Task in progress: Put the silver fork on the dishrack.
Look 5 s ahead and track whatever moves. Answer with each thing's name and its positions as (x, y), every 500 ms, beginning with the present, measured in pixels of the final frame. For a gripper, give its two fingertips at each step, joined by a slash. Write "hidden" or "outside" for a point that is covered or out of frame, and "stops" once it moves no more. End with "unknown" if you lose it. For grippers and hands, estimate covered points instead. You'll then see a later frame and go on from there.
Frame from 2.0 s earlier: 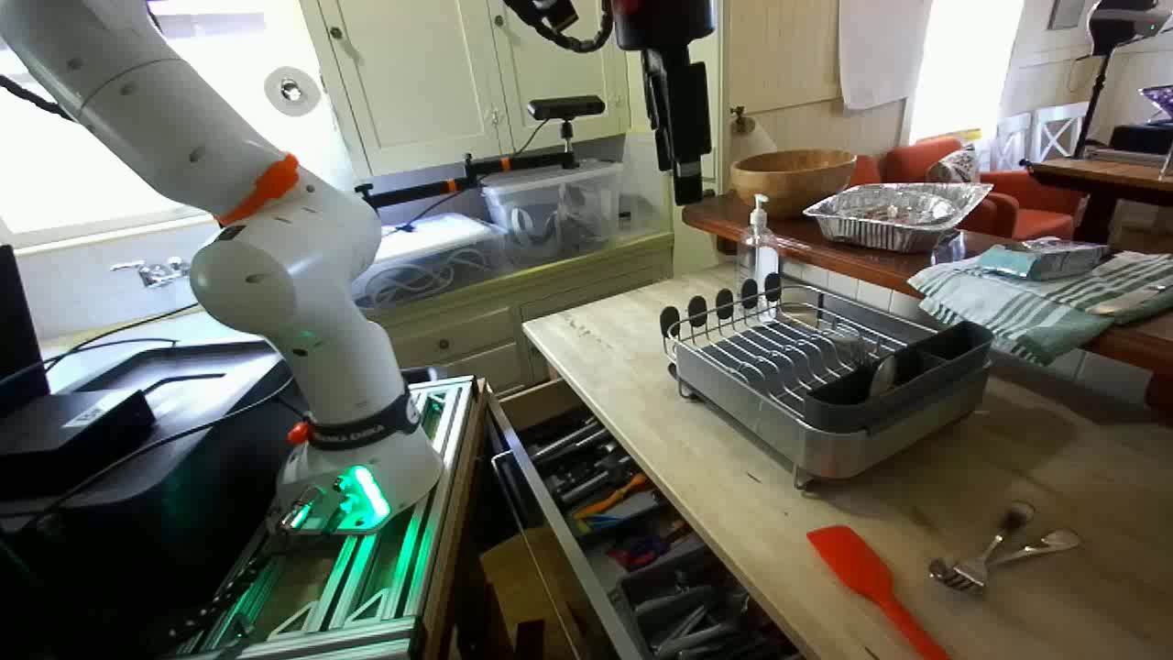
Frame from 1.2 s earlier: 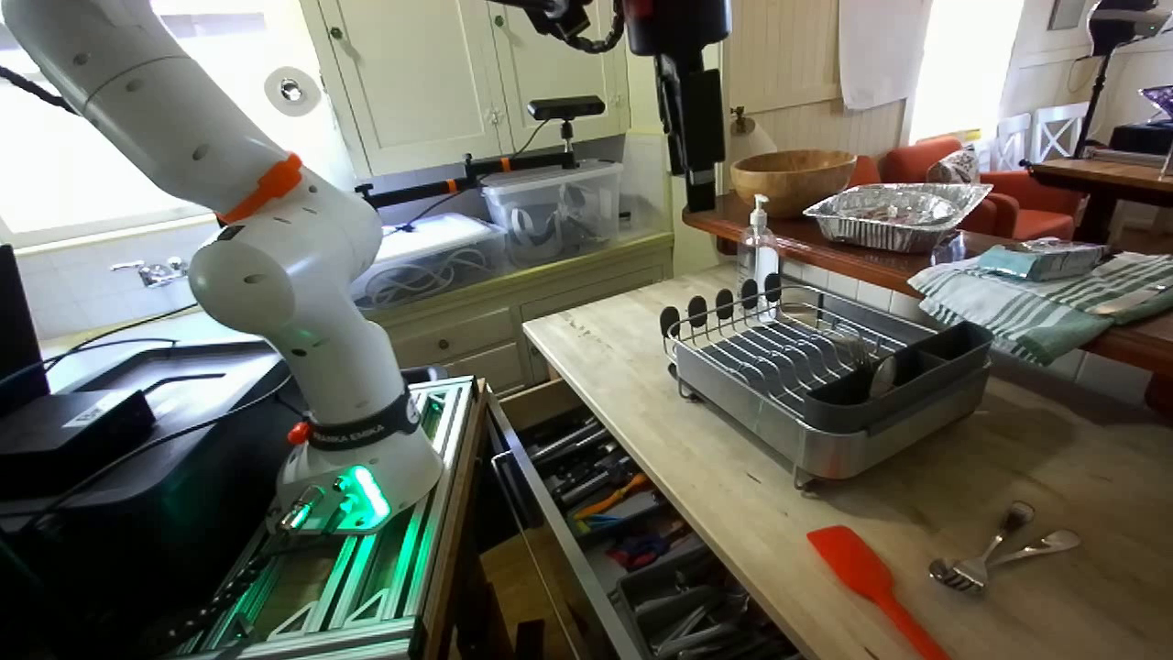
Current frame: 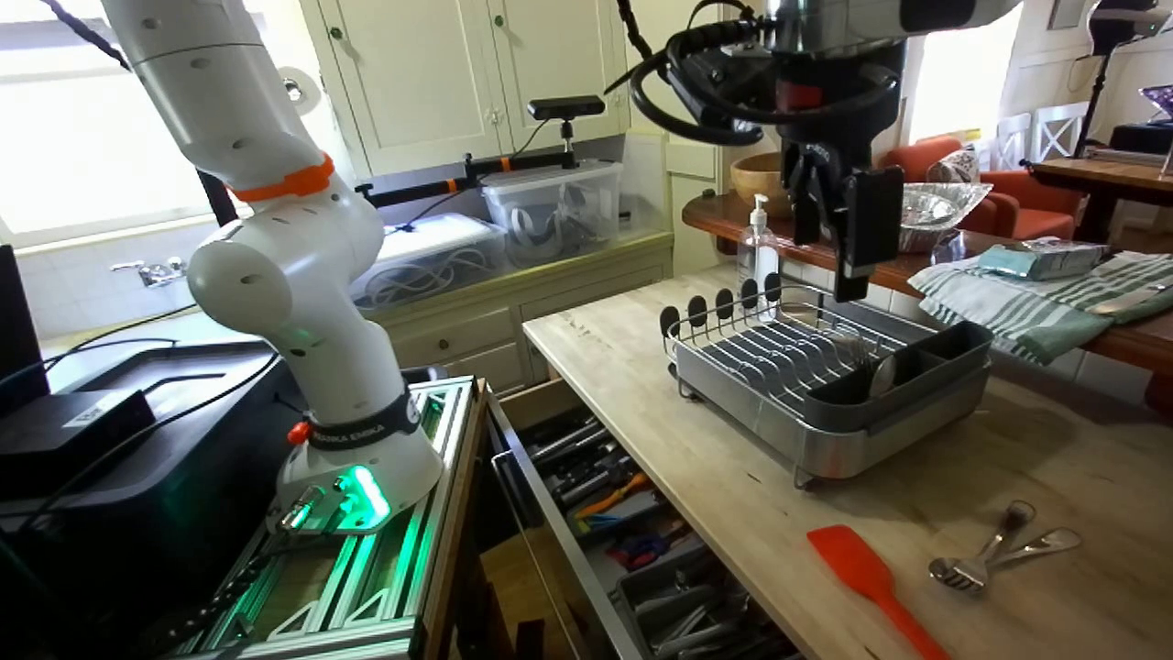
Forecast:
gripper: (847, 300)/(805, 249) (850, 299)/(807, 249) (922, 307)/(866, 254) (1005, 376)/(933, 312) (1052, 461)/(971, 387) (1064, 457)/(980, 383) (1069, 443)/(974, 378) (1053, 457)/(947, 401) (1074, 496)/(966, 435) (1080, 493)/(971, 433) (1044, 502)/(946, 445)

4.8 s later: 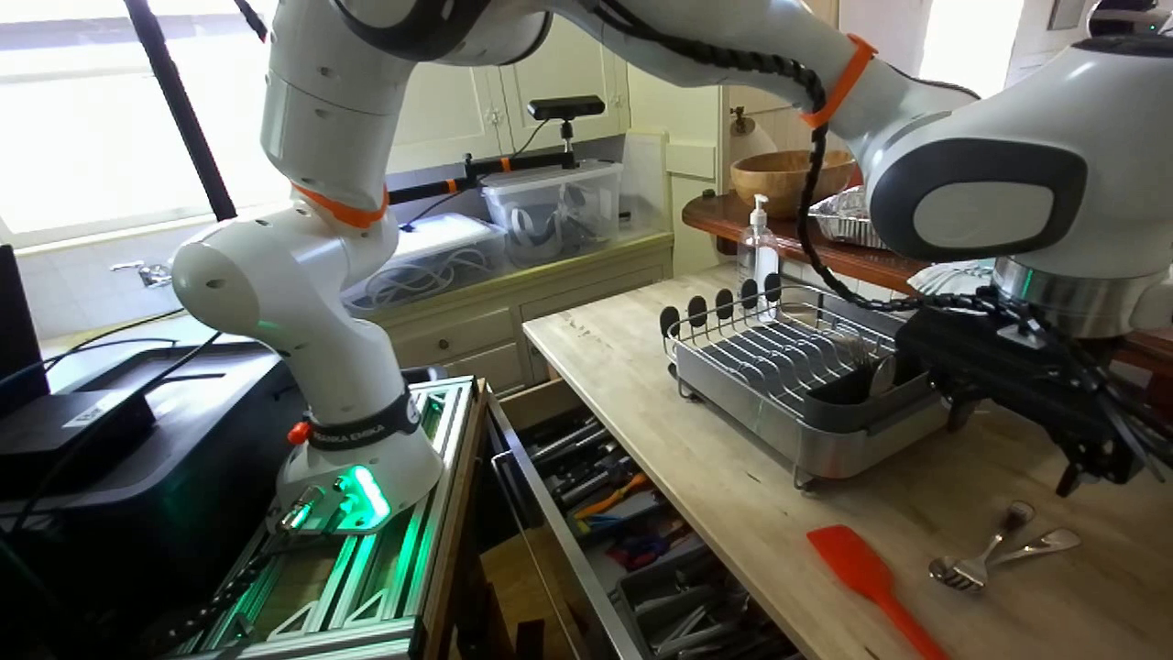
gripper: (1062, 491)/(958, 435) (1038, 519)/(943, 459) (1038, 542)/(946, 478) (1024, 550)/(938, 484) (1024, 565)/(943, 495) (1026, 545)/(952, 474) (1027, 518)/(954, 450) (1028, 537)/(953, 469) (1032, 565)/(958, 494) (1039, 585)/(963, 513) (1013, 576)/(971, 537)

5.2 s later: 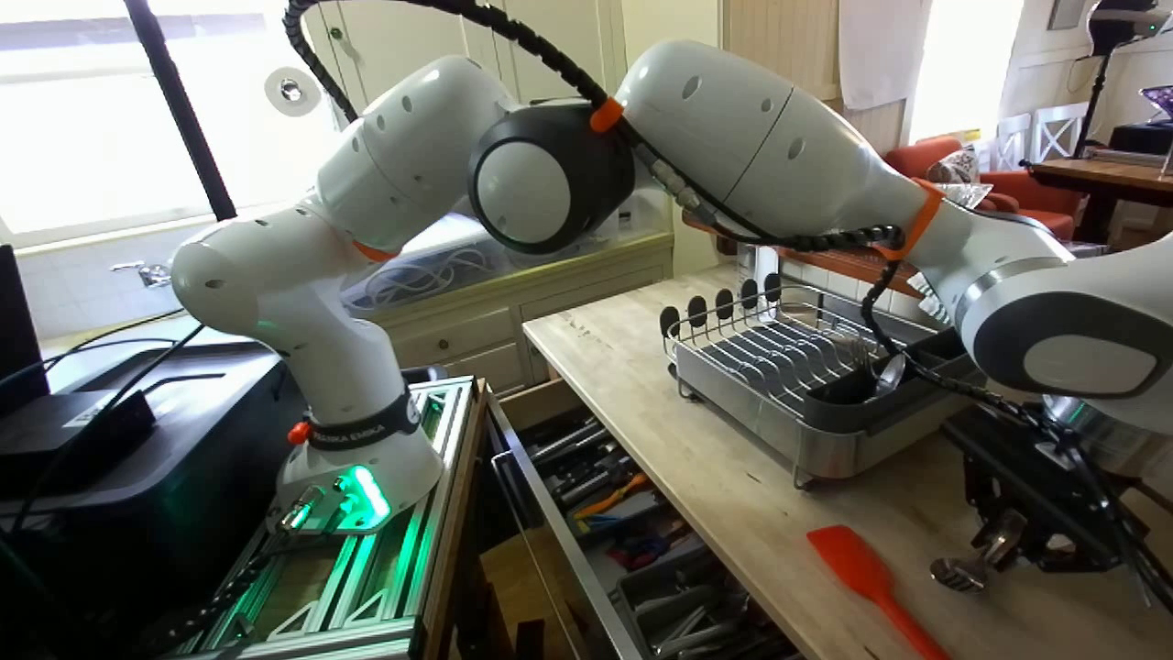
silver fork: (992, 546) (1011, 571) (1011, 579) (1013, 576) (1018, 573) (1029, 569) (1058, 553) (1090, 528) (1123, 488) (1106, 429) (1056, 398)
silver spoon: (1004, 559) (1020, 582) (1024, 588) stops
gripper: (1003, 571)/(979, 549) (1016, 588)/(1005, 578) (1041, 616)/(1001, 576) (1030, 606)/(1010, 586) (1029, 598)/(1020, 590) (1039, 594)/(1030, 585) (1079, 567)/(1069, 559) (1112, 538)/(1099, 531) (1140, 500)/(1125, 494) (1117, 441)/(1102, 438) (1068, 402)/(1055, 401)

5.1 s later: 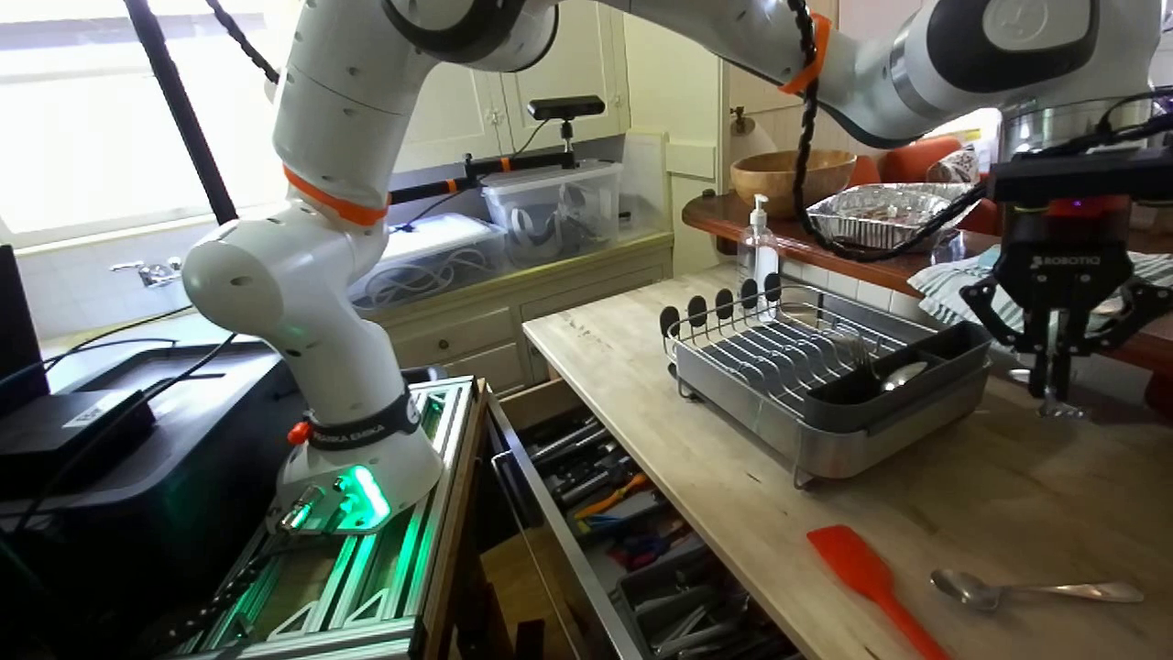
silver fork: (1048, 394) (976, 384) (954, 358) (936, 331) (937, 312) (948, 309) (948, 310) (942, 316) (937, 325) (933, 334) (929, 342)
gripper: (1058, 400)/(1044, 399) (987, 387)/(975, 386) (946, 369)/(935, 368) (931, 340)/(920, 339) (943, 310)/(931, 310) (963, 313)/(952, 312) (957, 313)/(947, 312) (950, 318)/(941, 317) (944, 328)/(935, 327) (941, 335)/(932, 335) (941, 343)/(932, 343)

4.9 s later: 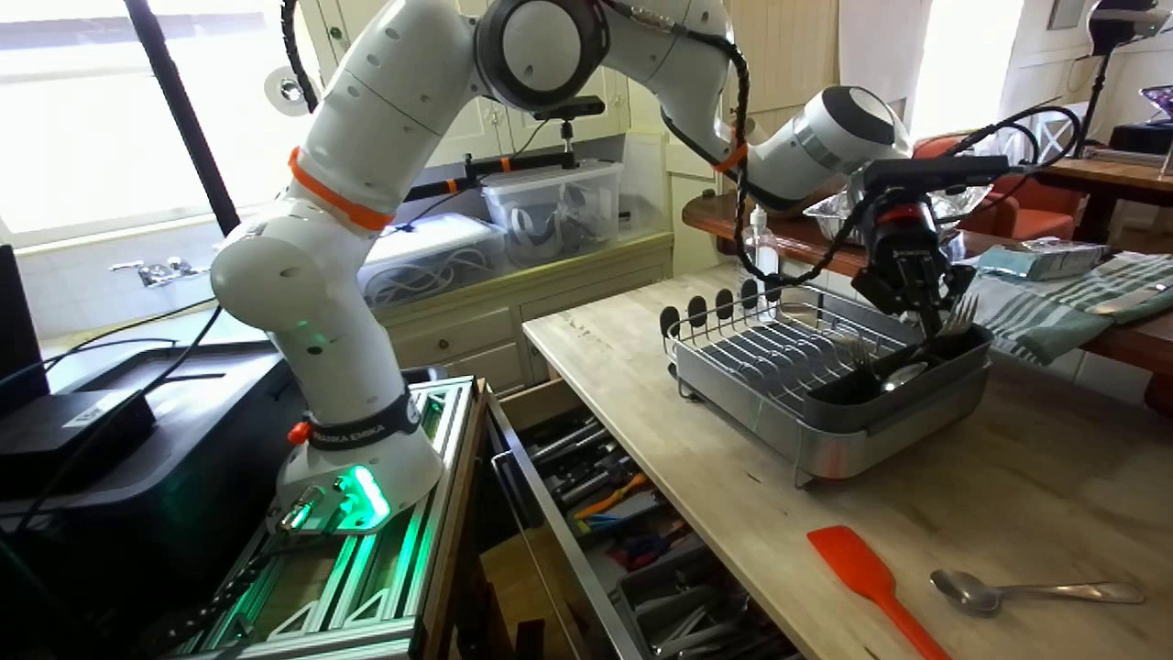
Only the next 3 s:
silver fork: (929, 341) (926, 346) (920, 356) (915, 366) stops
gripper: (940, 342)/(932, 342) (938, 349)/(929, 349) (937, 349)/(919, 349) (953, 337)/(890, 340) (962, 303)/(884, 310) (973, 268)/(886, 277) (1001, 269)/(901, 275)

